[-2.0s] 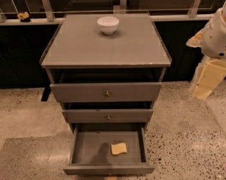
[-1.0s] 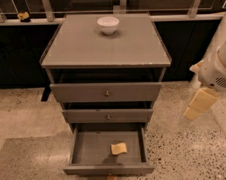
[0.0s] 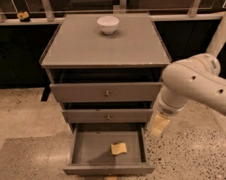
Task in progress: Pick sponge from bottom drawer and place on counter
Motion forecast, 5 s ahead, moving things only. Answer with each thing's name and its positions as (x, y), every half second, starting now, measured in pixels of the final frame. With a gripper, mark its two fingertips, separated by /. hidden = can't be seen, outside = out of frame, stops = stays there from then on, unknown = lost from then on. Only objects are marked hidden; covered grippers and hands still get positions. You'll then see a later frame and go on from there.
robot gripper: (154, 136)/(157, 98) (154, 137)/(156, 101) (158, 138)/(164, 106) (154, 146)/(163, 116) (141, 158)/(147, 127) (141, 159)/(147, 129) (140, 165)/(145, 135) (137, 166)/(141, 134) (133, 167)/(136, 134) (130, 165)/(131, 132) (126, 158)/(128, 126)

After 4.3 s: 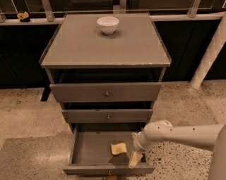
robot gripper: (131, 167)/(132, 134) (127, 160)/(129, 128) (124, 153)/(125, 122) (120, 154)/(123, 124) (117, 152)/(120, 126) (116, 155)/(120, 128) (115, 156)/(119, 130) (114, 157)/(119, 131) (115, 157)/(120, 133) (116, 160)/(120, 136) (117, 160)/(120, 140)

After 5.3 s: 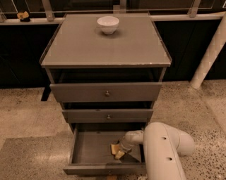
yellow sponge: (119, 149) (118, 149) (118, 148) (118, 149) (120, 142) (121, 134) (123, 133) (126, 135) hidden hidden hidden
robot gripper: (117, 159)/(119, 142) (116, 156)/(118, 144) (116, 155)/(118, 145) (116, 155)/(118, 145) (117, 148)/(119, 138) (119, 140)/(121, 131) (120, 139)/(123, 129) (126, 141)/(128, 131) (134, 142)/(136, 132) (141, 142)/(142, 133) (145, 139)/(146, 131)

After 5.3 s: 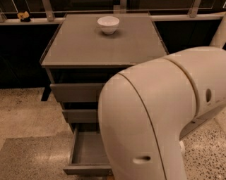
yellow sponge: hidden hidden (145, 116) (153, 114) (163, 114) (170, 108) (178, 94) (178, 90) (179, 78) (180, 65) (177, 61)
robot gripper: (148, 138)/(148, 130) (148, 123)/(148, 122) (148, 111)/(146, 117) (157, 108)/(154, 116) (167, 107)/(164, 115) (175, 100)/(171, 109) (183, 86)/(179, 96) (182, 83)/(179, 92) (183, 70)/(180, 79) (183, 57)/(180, 67) (181, 52)/(178, 62)

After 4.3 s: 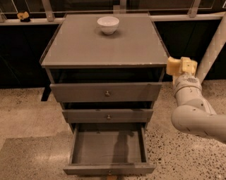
yellow sponge: (180, 67) (178, 62) (175, 51) (173, 41) (174, 37) (179, 28) (185, 16) (186, 12) (181, 5) (172, 2) (170, 1)
robot gripper: (184, 59)/(181, 68) (182, 53)/(179, 64) (178, 41)/(176, 53) (176, 30)/(174, 42) (177, 26)/(175, 38) (181, 15)/(180, 30) (187, 3)/(185, 19) (188, 0)/(186, 15) (183, 0)/(181, 9) (175, 0)/(174, 4) (172, 0)/(173, 5)

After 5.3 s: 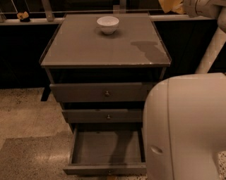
yellow sponge: (171, 2) (168, 4) (162, 5) (158, 10) (153, 21) (149, 28) (147, 30) (140, 39) (136, 46) (134, 50) (135, 50)
robot gripper: (171, 0)/(174, 8) (166, 0)/(171, 13) (160, 0)/(164, 14) (155, 3)/(160, 19) (149, 11)/(157, 29) (143, 17)/(153, 37) (141, 18)/(150, 39) (133, 29)/(143, 47) (129, 37)/(140, 54) (127, 40)/(138, 57) (127, 40)/(138, 57)

